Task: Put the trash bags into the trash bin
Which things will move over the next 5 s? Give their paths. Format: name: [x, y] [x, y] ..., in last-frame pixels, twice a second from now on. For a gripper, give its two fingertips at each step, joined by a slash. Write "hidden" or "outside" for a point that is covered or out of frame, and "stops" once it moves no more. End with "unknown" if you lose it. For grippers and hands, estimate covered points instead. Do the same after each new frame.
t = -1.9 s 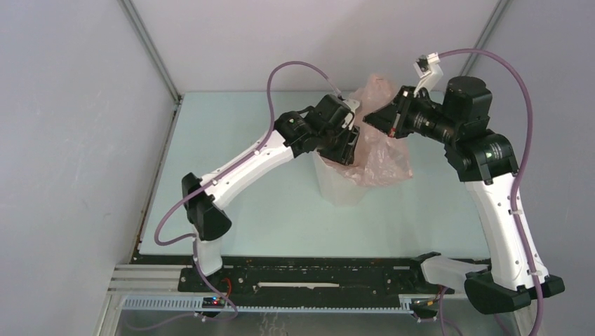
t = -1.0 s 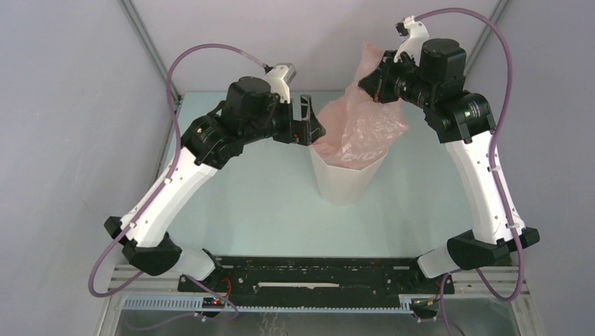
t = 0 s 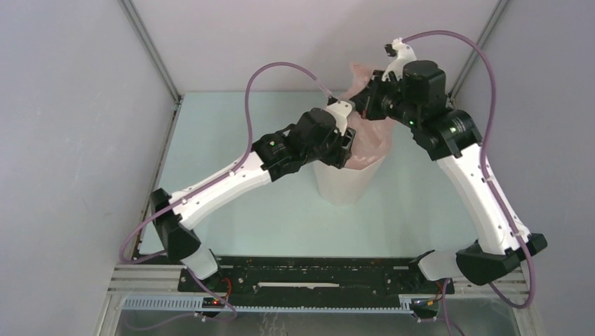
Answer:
pink plastic trash bag: [358, 128] [356, 126] [348, 128] stops
robot's left gripper: [335, 146]/[350, 153] [331, 145]/[352, 156] [301, 141]/[326, 153] [305, 132]/[324, 124] [320, 121]/[322, 119] [296, 111]/[296, 111] [288, 122]/[288, 122] [288, 131]/[288, 131] [285, 133]/[285, 133] stops
robot's right gripper: [351, 100]/[351, 100] [350, 124]/[350, 124] [333, 132]/[333, 132] [325, 143]/[325, 143] [321, 149]/[327, 148] [340, 141]/[362, 136] [361, 132]/[381, 132] [339, 130]/[364, 124] [333, 135]/[349, 128] [341, 133]/[341, 133] [372, 140]/[372, 140]

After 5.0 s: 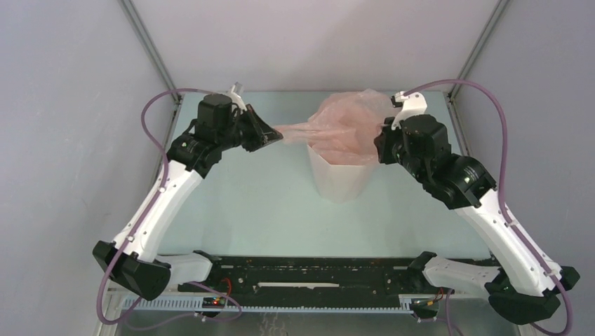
pink plastic trash bag: [344, 130] [350, 130] [348, 135] [341, 147] [341, 142] [341, 144] [341, 144] [342, 140] [342, 136] stops
robot's left gripper: [281, 136]/[281, 136] [278, 141]/[278, 141] [261, 145]/[261, 145] [262, 166]/[262, 166] [269, 152]/[276, 149] [254, 132]/[278, 133] [288, 134]/[307, 143] [291, 135]/[295, 136] [302, 116]/[302, 116] [304, 115]/[304, 115] [308, 115]/[308, 115]
robot's right gripper: [375, 140]/[375, 140] [385, 149]/[385, 149] [402, 157]/[402, 157] [401, 182]/[401, 182] [388, 167]/[400, 168] [387, 152]/[413, 144] [372, 142]/[387, 133] [386, 114]/[386, 114] [378, 113]/[379, 113] [378, 111]/[379, 111] [381, 100]/[384, 100]

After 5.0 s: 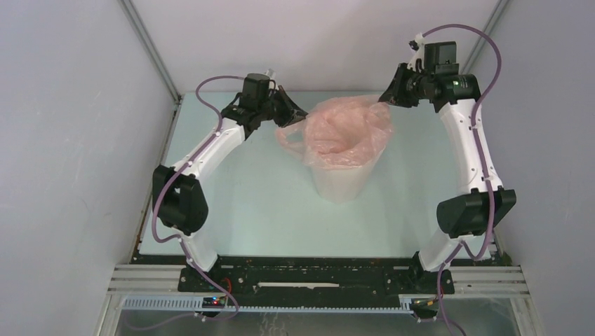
pink plastic trash bag: [345, 133] [344, 134] [344, 136] [344, 136] [344, 136] [347, 139] [346, 142] [344, 145] [345, 146] stops
robot's left gripper: [308, 115]/[308, 115] [310, 120]/[310, 120] [300, 135]/[301, 134] [269, 134]/[287, 124] [282, 169]/[294, 151] [301, 162]/[303, 159] [299, 173]/[299, 173] [302, 185]/[302, 185] [300, 192]/[300, 192] stops
robot's right gripper: [382, 100]/[384, 100] [377, 134]/[380, 135] [380, 132]/[394, 136] [399, 110]/[423, 117] [377, 131]/[391, 135] [390, 153]/[391, 153] [391, 171]/[391, 171] [379, 183]/[383, 184] [380, 186]/[398, 190] [379, 132]/[403, 133] [329, 145]/[344, 144]

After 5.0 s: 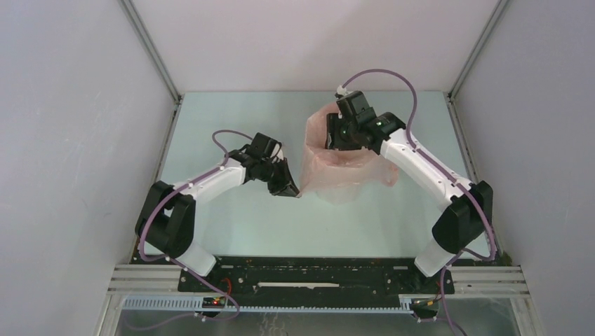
robot's left gripper: [300, 196]/[300, 196] [298, 196]/[298, 196] [297, 197]/[297, 197] [300, 190]/[300, 190] [301, 190]/[301, 190] [303, 193]/[303, 193] [304, 198]/[304, 198] [298, 194]/[303, 193] [284, 181]/[301, 179] [291, 126]/[306, 122] [310, 134]/[318, 132]
robot's right gripper: [328, 146]/[342, 145] [322, 149]/[342, 147] [336, 150]/[355, 148] [326, 171]/[345, 167] [324, 175]/[343, 172] [321, 170]/[341, 167] [322, 157]/[343, 155] [329, 156]/[349, 155] [328, 154]/[347, 154] [329, 160]/[347, 159] [330, 149]/[348, 149]

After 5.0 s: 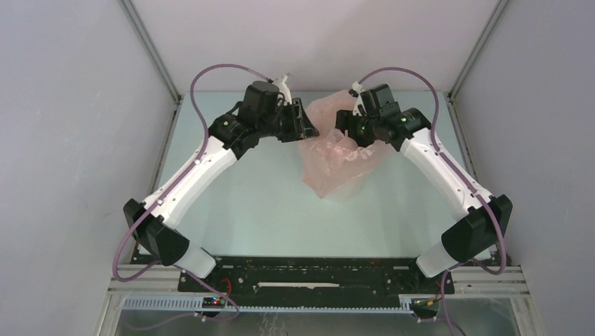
robot's left gripper: [310, 134]/[318, 133] [311, 134]/[326, 134] [319, 130]/[332, 132] [329, 153]/[338, 154] [320, 133]/[336, 135] [290, 140]/[306, 136] [294, 143]/[311, 138] [305, 150]/[315, 147] [301, 152]/[318, 147] [290, 142]/[310, 137] [305, 131]/[316, 130]
robot's right gripper: [331, 148]/[348, 148] [328, 146]/[346, 148] [331, 146]/[349, 147] [334, 135]/[353, 138] [338, 128]/[354, 129] [335, 158]/[344, 157] [341, 136]/[358, 136] [335, 152]/[342, 152] [330, 148]/[348, 148] [345, 134]/[365, 134] [347, 145]/[363, 144]

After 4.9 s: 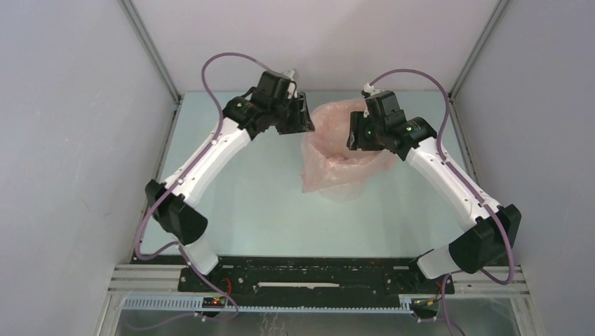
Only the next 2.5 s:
robot's left gripper: [302, 130]/[313, 129] [299, 134]/[318, 134] [274, 114]/[301, 111] [185, 89]/[215, 86] [142, 93]/[175, 85] [146, 99]/[179, 92]
robot's right gripper: [348, 144]/[364, 144] [346, 135]/[365, 134] [350, 119]/[378, 118] [408, 130]/[436, 127] [422, 136]/[451, 134] [413, 133]/[442, 134]

